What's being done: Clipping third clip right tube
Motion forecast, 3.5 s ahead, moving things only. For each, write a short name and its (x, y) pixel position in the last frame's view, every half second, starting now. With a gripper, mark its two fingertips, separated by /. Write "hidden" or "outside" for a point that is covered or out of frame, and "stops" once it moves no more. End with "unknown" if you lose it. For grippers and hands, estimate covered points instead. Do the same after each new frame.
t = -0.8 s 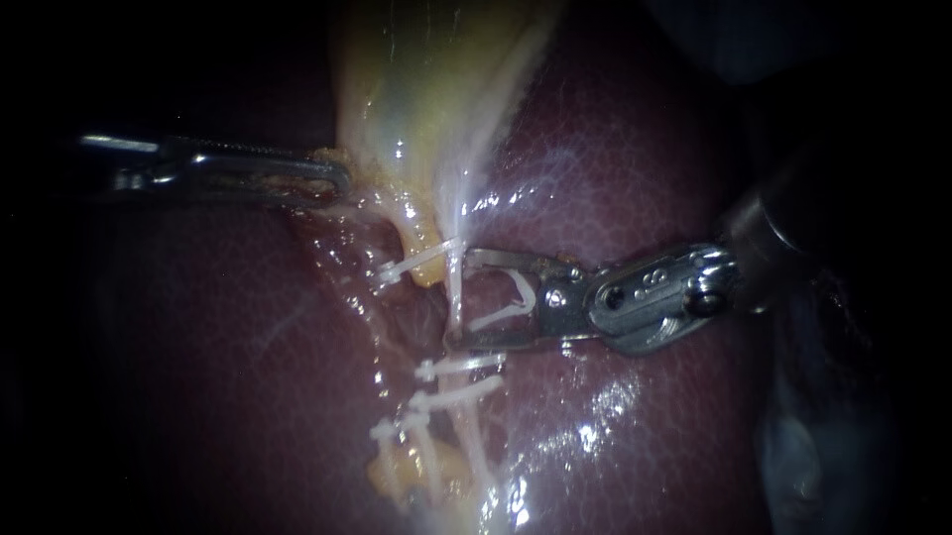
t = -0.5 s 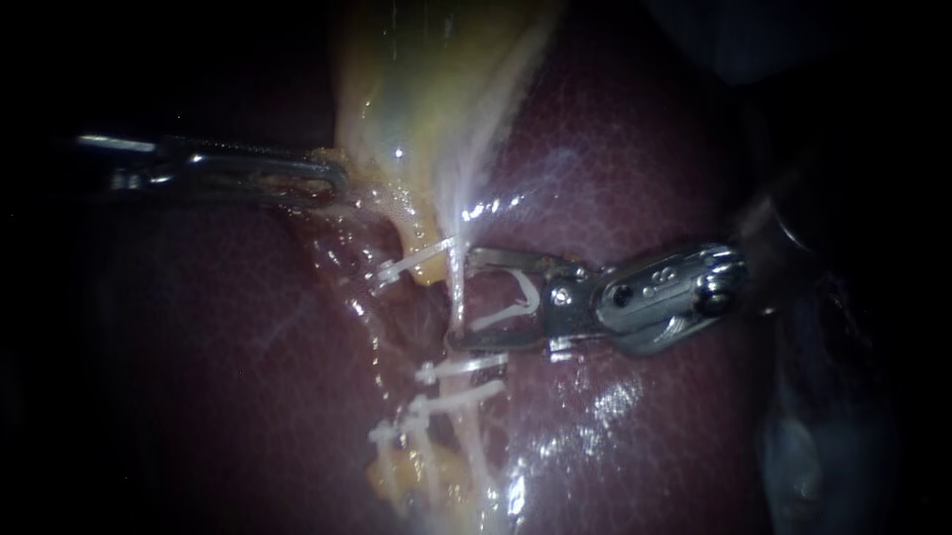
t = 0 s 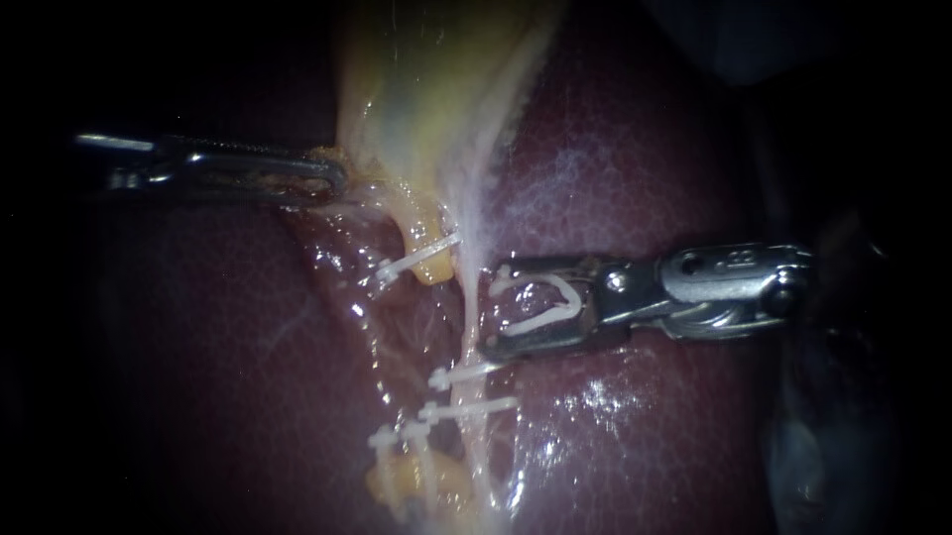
white surgical clip: (538, 302) (543, 296) (519, 300) (493, 317) (472, 322) (472, 287) (463, 261) (467, 257)
right gripper: (495, 266)/(482, 352) (492, 263)/(488, 342) (472, 276)/(479, 343) (441, 295)/(456, 361) (416, 301)/(437, 366) (410, 264)/(432, 323) (403, 243)/(419, 297) (408, 241)/(421, 294)

